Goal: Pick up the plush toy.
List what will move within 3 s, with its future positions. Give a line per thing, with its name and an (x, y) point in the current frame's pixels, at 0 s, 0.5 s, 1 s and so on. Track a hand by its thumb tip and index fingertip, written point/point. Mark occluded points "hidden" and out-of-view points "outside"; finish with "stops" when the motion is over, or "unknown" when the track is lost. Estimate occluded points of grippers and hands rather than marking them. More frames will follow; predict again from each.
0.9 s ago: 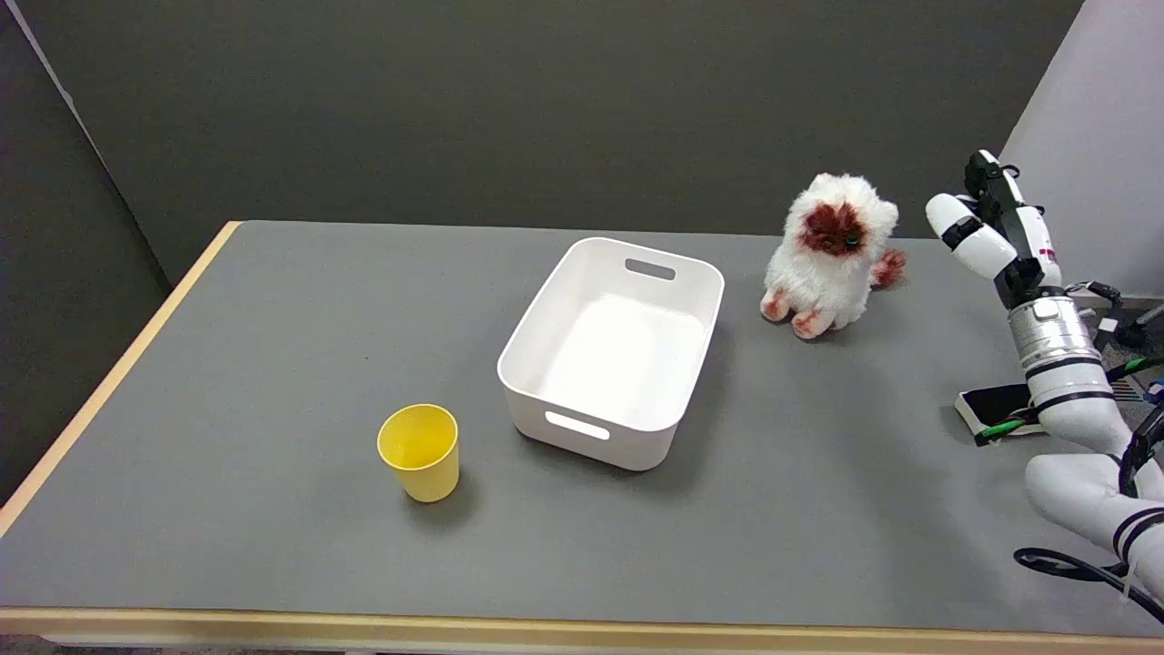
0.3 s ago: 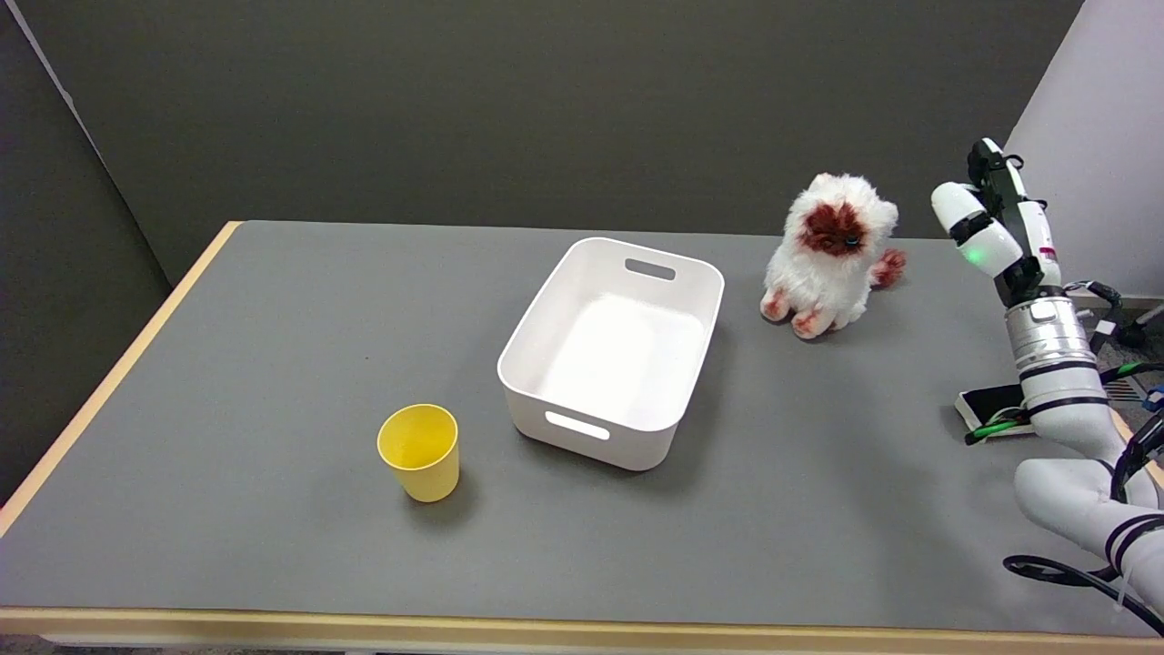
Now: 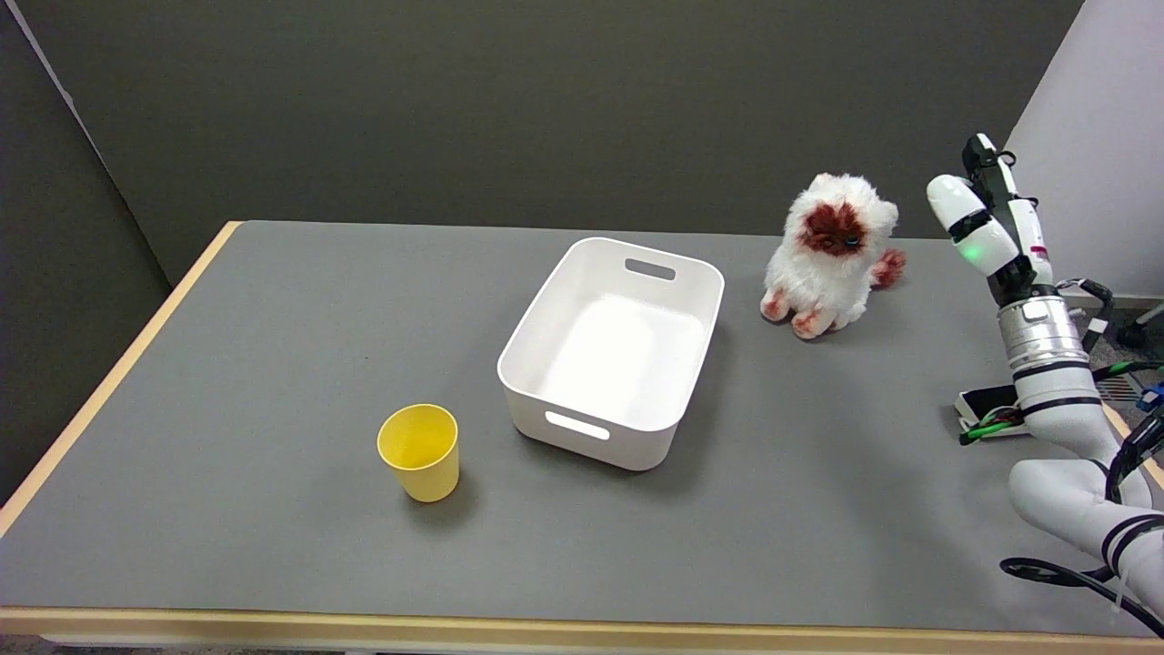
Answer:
white and brown plush cat: (829, 257) (829, 257) (829, 257) (824, 257) (819, 259) (823, 242) (839, 194)
white robot hand: (937, 184)/(977, 138) (884, 182)/(942, 124) (838, 175)/(898, 120) (816, 201)/(874, 163) (794, 222)/(857, 199) (790, 212)/(862, 201) (814, 161)/(892, 156)

